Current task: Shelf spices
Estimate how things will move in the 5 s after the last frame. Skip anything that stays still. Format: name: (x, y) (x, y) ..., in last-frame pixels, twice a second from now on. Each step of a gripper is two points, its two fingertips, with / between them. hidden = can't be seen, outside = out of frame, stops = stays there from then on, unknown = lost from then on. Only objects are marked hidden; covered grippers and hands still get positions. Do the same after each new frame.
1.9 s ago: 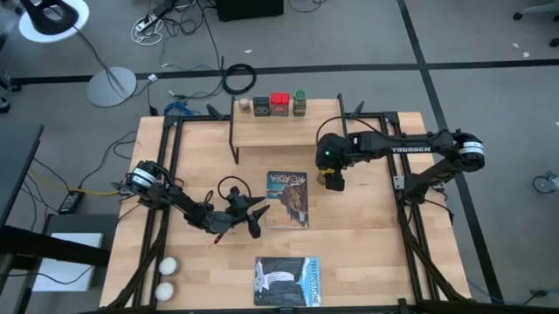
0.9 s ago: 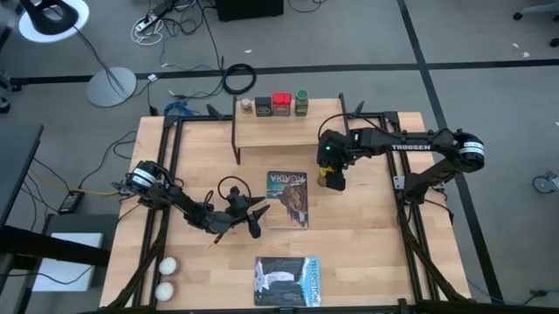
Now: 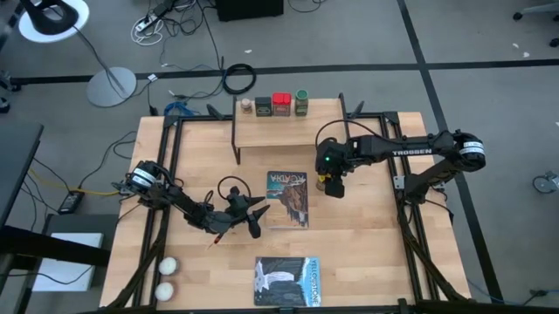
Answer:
robot's right gripper: (325, 182)/(325, 171) (324, 184)/(324, 172) (323, 186)/(324, 171) (318, 181)/(318, 166) (327, 174)/(328, 161) (335, 172)/(335, 172) (327, 178)/(327, 174) (326, 185)/(327, 165) (326, 182)/(327, 164) (324, 185)/(325, 166) (324, 187)/(326, 169)

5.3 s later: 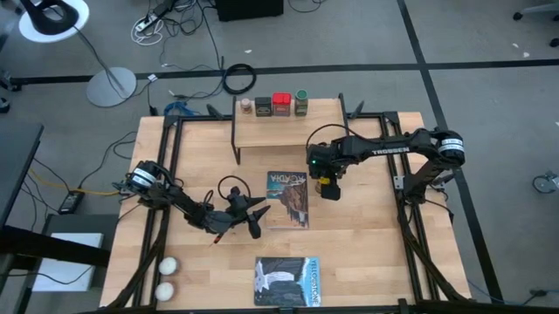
yellow-capped spice jar: (323, 183) (323, 183) (319, 176) (317, 142) (319, 113) (319, 106) stops
robot's right gripper: (325, 190)/(326, 174) (325, 188)/(326, 177) (322, 186)/(323, 174) (317, 151)/(317, 138) (324, 113)/(327, 102) (321, 111)/(325, 101) (321, 113)/(325, 101) (320, 114)/(323, 102) (325, 105)/(329, 92) (345, 111)/(350, 96) (376, 129)/(376, 128)

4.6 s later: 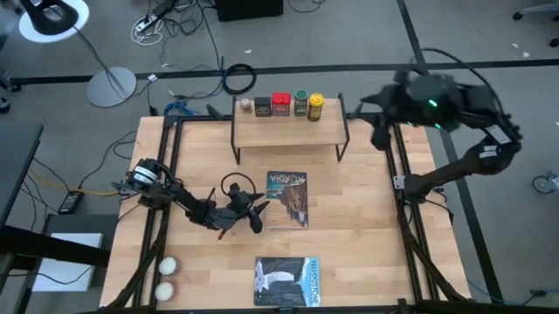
robot's left gripper: (265, 194)/(270, 201) (267, 188)/(272, 196) (283, 174)/(286, 180) (296, 154)/(298, 160) (313, 114)/(316, 119) (316, 109)/(319, 114) (322, 115)/(324, 121) (307, 100)/(309, 107) (263, 79)/(268, 85) (250, 67)/(254, 72) (268, 68)/(271, 73)
robot's right gripper: (354, 115)/(359, 101) (377, 132)/(377, 132) (360, 155)/(360, 155) (352, 163)/(352, 163) (347, 158)/(347, 158) (345, 156)/(345, 156) (341, 154)/(341, 154) (331, 133)/(332, 132) (316, 118)/(316, 118) stops

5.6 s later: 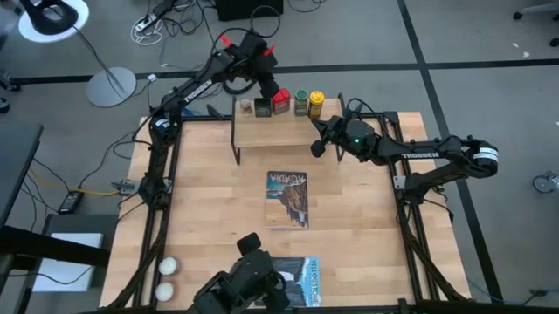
robot's left gripper: (271, 74)/(273, 79) (275, 79)/(277, 83) (278, 83)/(280, 87) (282, 85)/(284, 89) (287, 86)/(289, 90) (290, 86)/(291, 91) (291, 73)/(293, 77) (294, 81)/(295, 85) (292, 91)/(292, 96) (284, 110)/(284, 116) (284, 114)/(284, 119)
robot's right gripper: (312, 120)/(312, 120) (311, 121)/(311, 121) (311, 121)/(311, 121) (311, 121)/(311, 121) (311, 121)/(311, 121) (311, 121)/(311, 121) (317, 113)/(317, 113) (320, 108)/(320, 108) stops

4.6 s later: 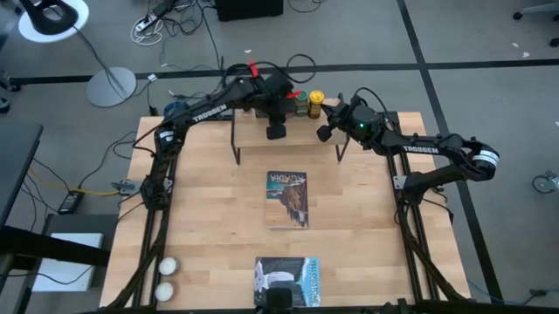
robot's left gripper: (284, 114)/(285, 119) (283, 113)/(283, 118) (279, 110)/(280, 115) (279, 110)/(280, 115) (286, 104)/(287, 110) (290, 101)/(291, 107) (291, 101)/(291, 106) stops

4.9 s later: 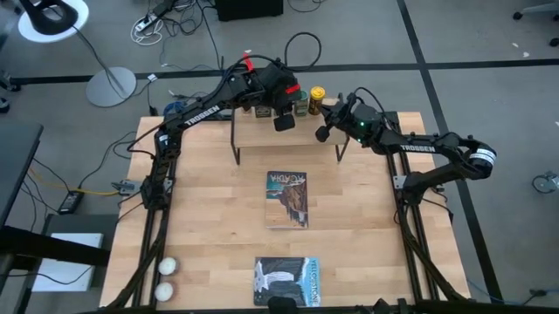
robot's left gripper: (293, 97)/(294, 103) (293, 96)/(295, 102) (293, 96)/(295, 102) (297, 87)/(298, 93) (293, 77)/(296, 86) (261, 55)/(268, 68) (254, 60)/(262, 72) (252, 59)/(260, 71) (245, 61)/(252, 73) stops
robot's right gripper: (317, 105)/(317, 105) (321, 101)/(321, 101) (317, 104)/(317, 104) (311, 104)/(311, 104) (312, 89)/(313, 86) (317, 87)/(325, 72) (316, 79)/(323, 65) (316, 85)/(321, 73) (311, 90)/(316, 79) (312, 94)/(316, 85) (314, 99)/(317, 89)

